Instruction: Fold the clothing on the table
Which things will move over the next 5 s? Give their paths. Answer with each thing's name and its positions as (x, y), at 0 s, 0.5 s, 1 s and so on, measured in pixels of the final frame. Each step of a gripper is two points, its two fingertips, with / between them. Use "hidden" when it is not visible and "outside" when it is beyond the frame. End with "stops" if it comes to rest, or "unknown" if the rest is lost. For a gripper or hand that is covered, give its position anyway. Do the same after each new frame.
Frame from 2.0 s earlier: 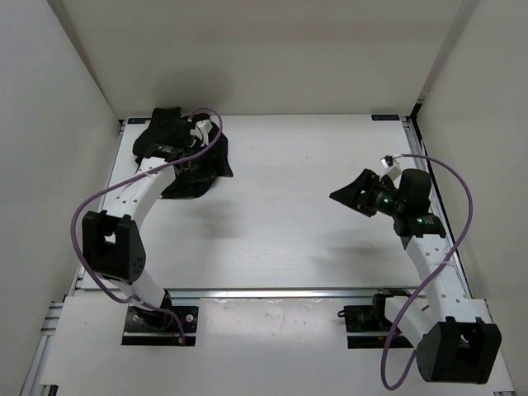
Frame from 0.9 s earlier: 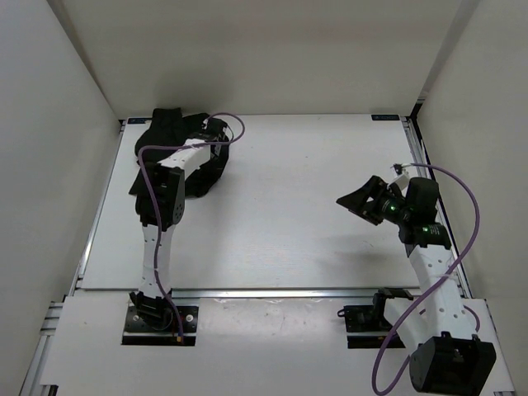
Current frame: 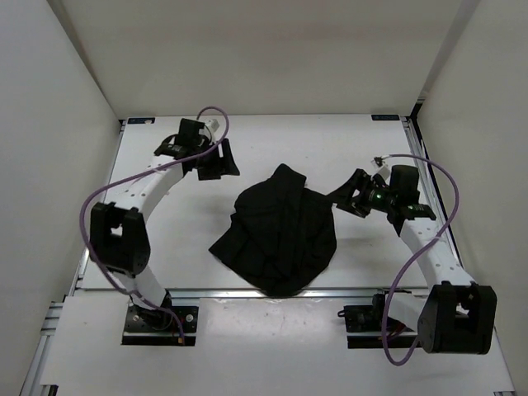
black pleated skirt: (280, 233) (280, 233) (280, 236) (278, 237) (279, 231) (293, 198) (295, 187) (272, 227) (279, 232) stops
robot's left gripper: (222, 177)/(239, 173) (254, 188)/(270, 186) (255, 208)/(255, 208) (249, 210)/(249, 210) (243, 207)/(243, 207) (229, 191)/(243, 188) (208, 178)/(222, 173) (207, 188)/(221, 183) (212, 195)/(225, 190) (208, 207)/(220, 201) (198, 217)/(206, 210)
robot's right gripper: (326, 196)/(336, 204) (330, 185)/(342, 192) (331, 204)/(341, 210) (327, 199)/(333, 203) (319, 200)/(323, 203) (320, 172)/(320, 172) (254, 164)/(254, 164) (307, 170)/(307, 170) (305, 190)/(305, 190) (298, 176)/(298, 176) (305, 184)/(305, 184)

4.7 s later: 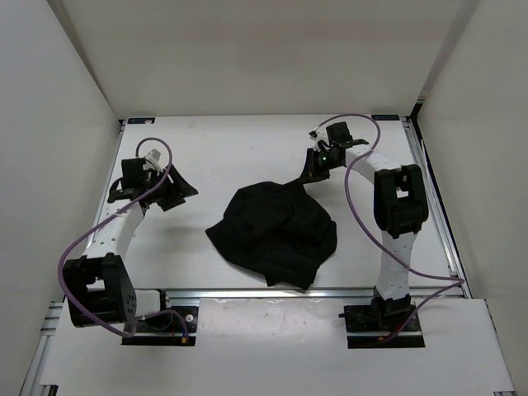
black pleated skirt: (276, 232) (281, 231) (280, 233) (280, 234) (280, 234) (282, 201) (275, 208) (276, 214) (286, 138) (286, 173) (280, 216)
robot's left gripper: (186, 200)/(198, 192) (202, 241)/(209, 231) (204, 230)/(210, 220) (213, 224)/(216, 219) (219, 209)/(219, 209) (225, 117)/(225, 117) (227, 155)/(227, 155) (229, 142)/(229, 142) (232, 95)/(232, 95) (231, 179)/(231, 179) (224, 224)/(224, 224)
robot's right gripper: (299, 183)/(299, 183) (311, 184)/(311, 184) (312, 189)/(312, 189) (313, 190)/(313, 190) (318, 190)/(318, 190) (336, 133)/(336, 133) (319, 171)/(319, 171) (349, 149)/(349, 149) (349, 94)/(349, 94) (338, 186)/(338, 186) (331, 234)/(331, 234)

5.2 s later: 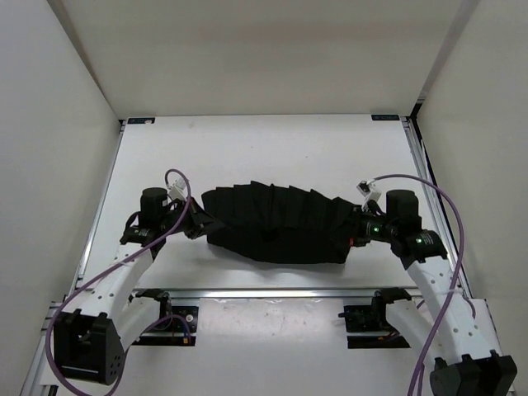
black pleated skirt: (278, 224) (288, 210) (295, 201) (300, 192) (302, 188) (302, 188) (298, 188) (286, 189) (283, 189) (290, 188) (299, 186)
robot's left gripper: (224, 224)/(224, 224) (227, 193)/(227, 193) (237, 172)/(237, 172) (242, 167)/(246, 164) (220, 148)/(225, 141) (250, 174)/(250, 174) (242, 187)/(242, 187) (232, 192)/(232, 192) (232, 192)/(232, 192) (231, 179)/(237, 176) (223, 192)/(228, 189)
robot's right gripper: (328, 235)/(328, 235) (342, 201)/(342, 201) (345, 174)/(345, 174) (352, 174)/(352, 174) (361, 161)/(379, 170) (359, 210)/(374, 223) (352, 210)/(366, 224) (346, 186)/(358, 197) (331, 194)/(331, 194) (344, 198)/(344, 198) (350, 205)/(350, 205)

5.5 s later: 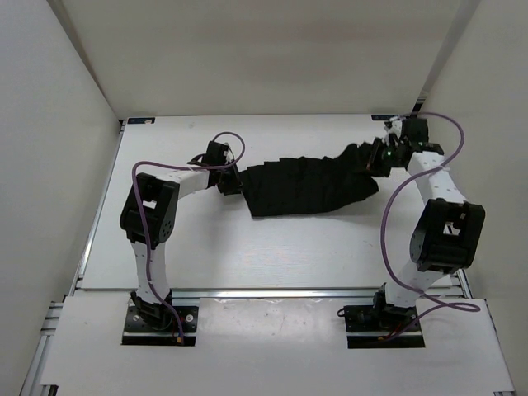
black pleated skirt: (309, 184) (283, 165) (270, 163) (257, 159) (254, 160) (251, 161) (249, 162) (249, 162) (246, 164) stops
robot's left gripper: (240, 191)/(245, 189) (238, 192)/(242, 190) (237, 193)/(242, 191) (237, 193)/(242, 191) (236, 193)/(241, 191) (208, 187)/(212, 184) (239, 161)/(242, 159) (255, 174)/(256, 173) (190, 183)/(191, 182) (200, 204)/(205, 200) (206, 224)/(212, 220)
robot's right gripper: (354, 172)/(354, 172) (303, 148)/(303, 148) (278, 147)/(278, 147) (255, 143)/(255, 143) (237, 151)/(242, 154) (257, 136)/(258, 136) (257, 150)/(257, 150) (256, 172)/(256, 172) (263, 164)/(263, 164) (289, 117)/(299, 122) (328, 147)/(345, 150)

